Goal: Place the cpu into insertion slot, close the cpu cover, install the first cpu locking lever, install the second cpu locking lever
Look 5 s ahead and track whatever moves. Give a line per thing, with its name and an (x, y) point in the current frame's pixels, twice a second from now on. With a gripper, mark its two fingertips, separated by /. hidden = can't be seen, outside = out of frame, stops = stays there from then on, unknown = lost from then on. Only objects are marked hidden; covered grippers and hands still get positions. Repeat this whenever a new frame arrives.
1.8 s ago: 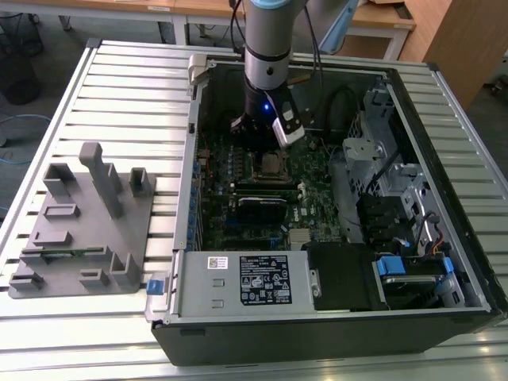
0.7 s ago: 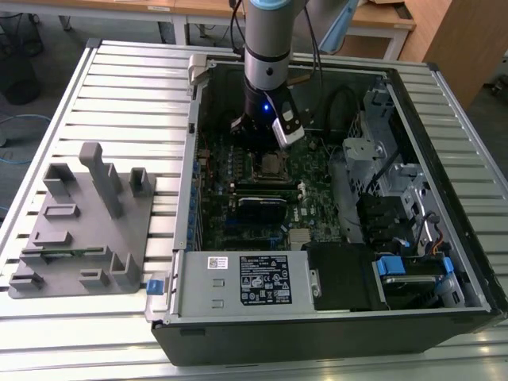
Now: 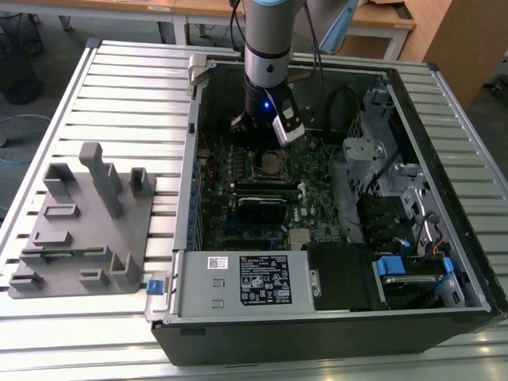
black robot gripper: (256, 168)/(260, 168) (257, 166)/(260, 166) (258, 164)/(261, 164) (259, 164)/(262, 164) (263, 164)/(266, 164) (267, 164)/(270, 164) stops

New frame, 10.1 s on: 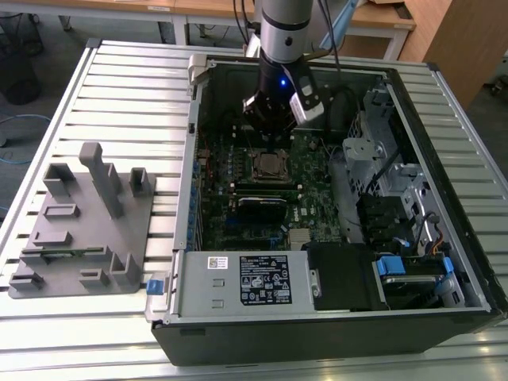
black robot gripper: (268, 152)/(271, 152) (268, 152)/(271, 152) (268, 152)/(271, 152) (268, 152)/(271, 152) (264, 152)/(268, 152) (261, 152)/(265, 152) (258, 152)/(262, 152) (254, 152)/(257, 152) stops

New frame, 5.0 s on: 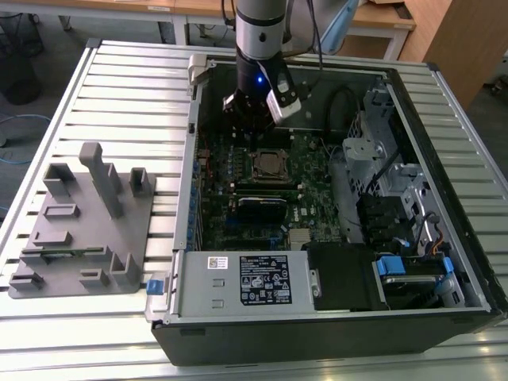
black robot gripper: (252, 151)/(255, 151) (252, 149)/(255, 149) (252, 146)/(256, 146) (252, 146)/(255, 146) (248, 147)/(251, 147) (246, 147)/(250, 147) (246, 146)/(249, 146) (246, 143)/(249, 143) stops

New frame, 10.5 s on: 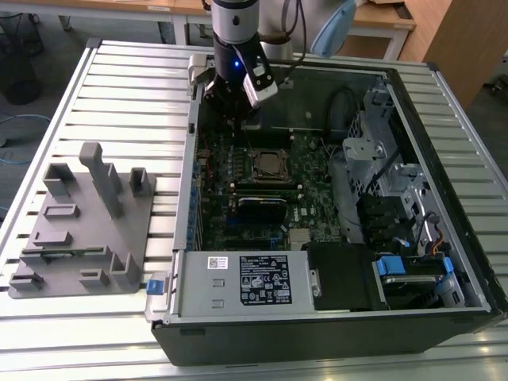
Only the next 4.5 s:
black robot gripper: (235, 138)/(238, 138) (235, 137)/(238, 137) (235, 137)/(238, 137) (234, 136)/(238, 136) (234, 135)/(237, 135) (235, 135)/(239, 135) (237, 134)/(241, 134) (242, 134)/(245, 134) (246, 135)/(249, 135) (250, 135)/(253, 135)

